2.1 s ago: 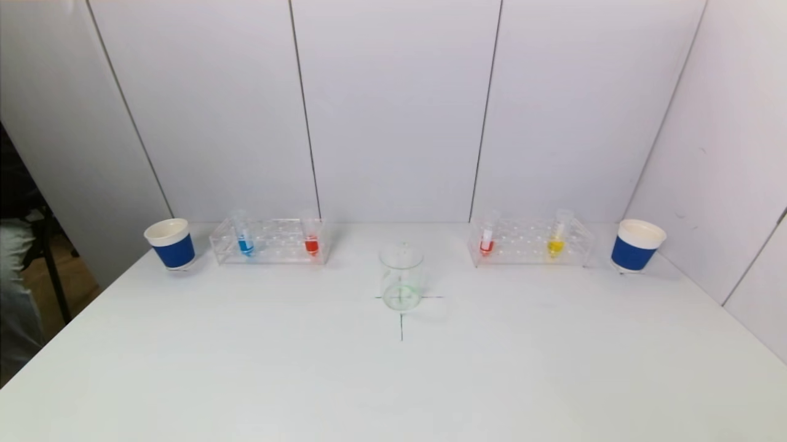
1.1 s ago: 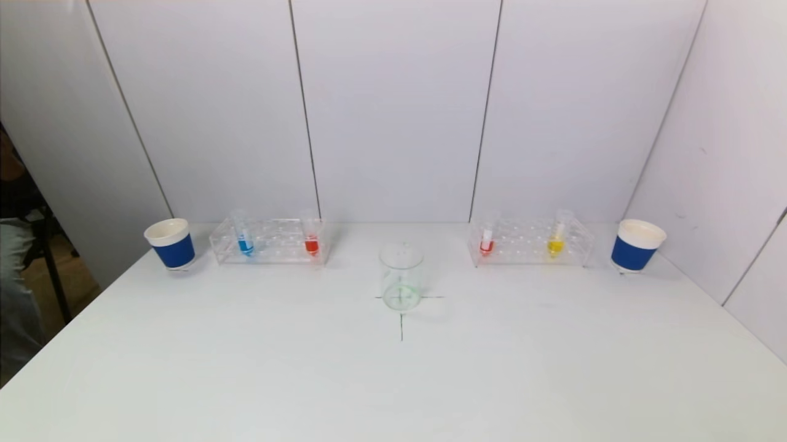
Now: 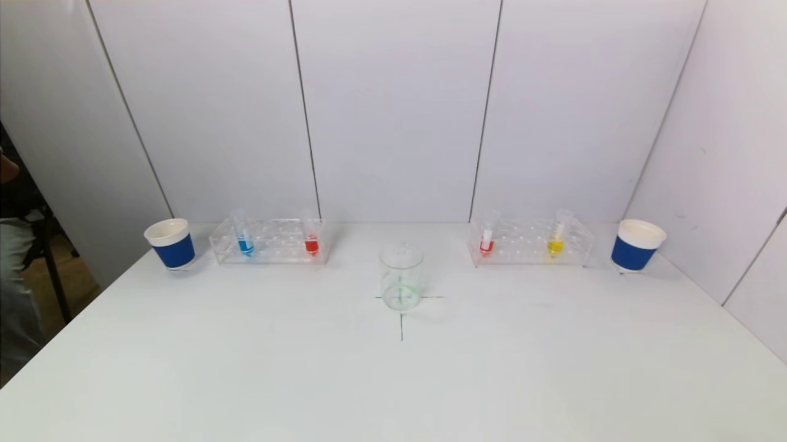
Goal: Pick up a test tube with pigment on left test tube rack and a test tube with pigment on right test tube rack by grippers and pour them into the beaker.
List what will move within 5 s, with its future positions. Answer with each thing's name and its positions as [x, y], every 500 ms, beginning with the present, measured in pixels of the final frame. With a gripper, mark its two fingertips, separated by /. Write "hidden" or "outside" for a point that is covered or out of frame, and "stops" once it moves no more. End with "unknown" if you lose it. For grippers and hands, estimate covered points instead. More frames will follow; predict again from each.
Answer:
robot's left gripper: outside outside/[56, 259] [102, 237]/[176, 241] [160, 235]/[219, 236] [187, 235]/[239, 236] [197, 224]/[247, 226] [202, 223]/[250, 225] [204, 217]/[252, 219] stops

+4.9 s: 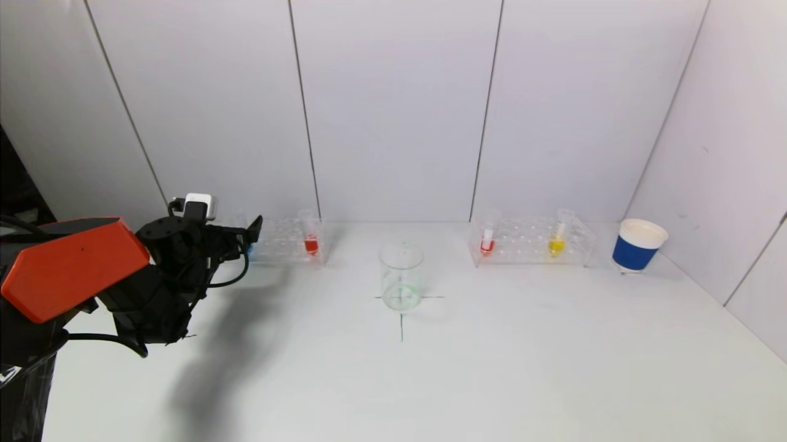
test tube with blue pigment: [243, 235] [243, 235] [243, 235] [243, 235] [243, 235] [242, 235] [240, 229] [236, 216] [231, 196] [235, 167] [261, 146]
robot's left gripper: [208, 211]/[254, 213] [209, 212]/[255, 213] [210, 213]/[256, 215] [215, 214]/[252, 215] [229, 215]/[239, 215] [229, 215]/[239, 215] [226, 210]/[236, 211] [222, 195]/[232, 196] [217, 176]/[228, 177] [215, 145]/[227, 146] [240, 111]/[252, 113]

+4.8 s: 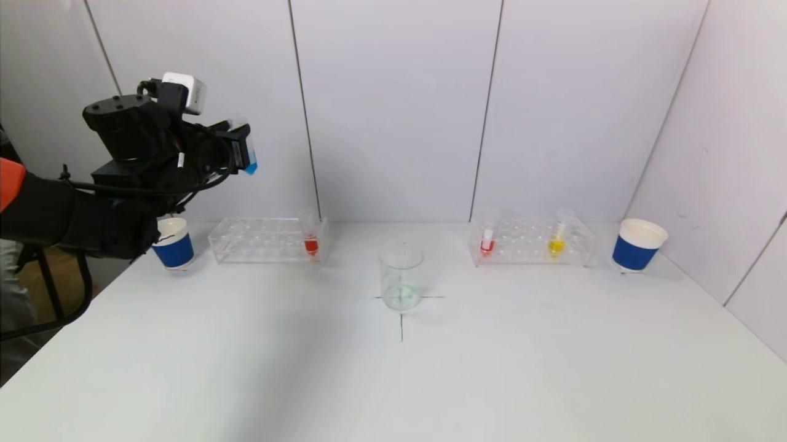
test tube with blue pigment: [243, 146] [286, 145] [325, 151] [356, 164] [368, 179] [376, 197] [386, 197] [391, 194] [392, 192] stops
robot's left gripper: [226, 122]/[238, 123] [271, 113]/[282, 116] [315, 117]/[323, 122] [349, 130]/[355, 137] [366, 154]/[371, 163] [378, 179]/[381, 190] [388, 182]/[390, 194] [396, 181]/[397, 194] stops

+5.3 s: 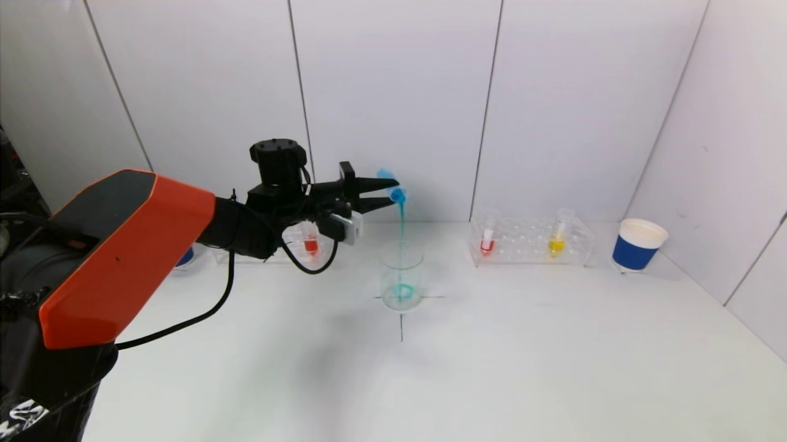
test tube with blue pigment: [392, 187] [395, 191] [395, 191] [395, 191] [395, 190] [391, 186] [366, 173] [313, 155] [259, 137] [202, 128] [160, 144]
robot's left gripper: [396, 178]/[396, 189] [397, 184]/[396, 194] [396, 187]/[396, 196] [397, 187]/[396, 196] [397, 184]/[396, 194] [395, 182]/[395, 192] [367, 150]/[371, 161] [321, 104]/[330, 111] [260, 86]/[272, 89] [181, 93]/[194, 94] [143, 123]/[155, 122]

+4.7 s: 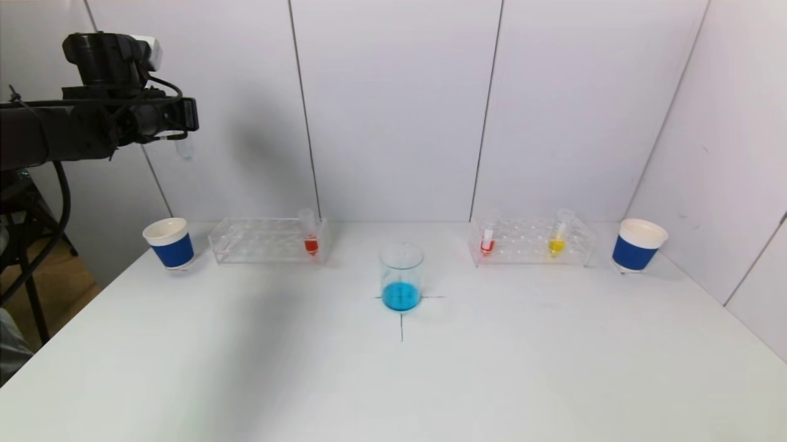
test tube with blue pigment: [181, 130] [150, 152] [144, 174] [147, 194] [154, 209] [161, 223] [164, 231] [165, 233] stops
robot's left gripper: [163, 102]/[176, 102] [132, 126]/[145, 125] [125, 151]/[138, 150] [133, 171]/[145, 170] [139, 183]/[151, 182] [146, 197]/[158, 196] [148, 203]/[160, 202] [149, 206]/[160, 205] [147, 207]/[161, 205] [130, 208]/[177, 203] [117, 193]/[173, 187]

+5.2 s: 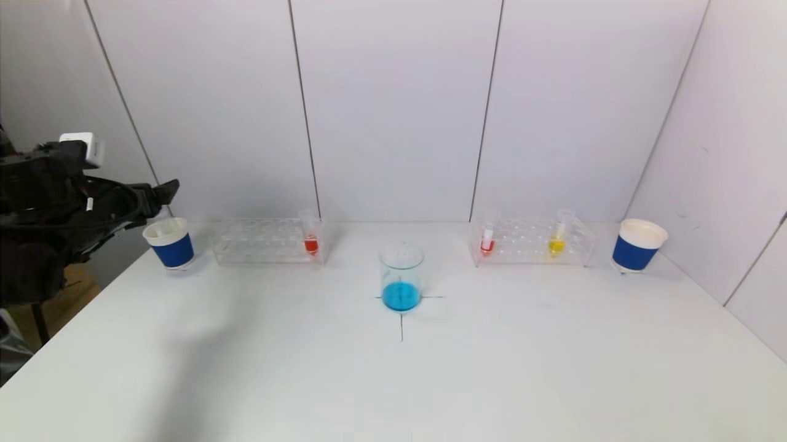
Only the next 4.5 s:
robot's left gripper: [110, 182]/[169, 177] [75, 182]/[150, 180] outside/[60, 261] outside/[17, 418] outside outside stops

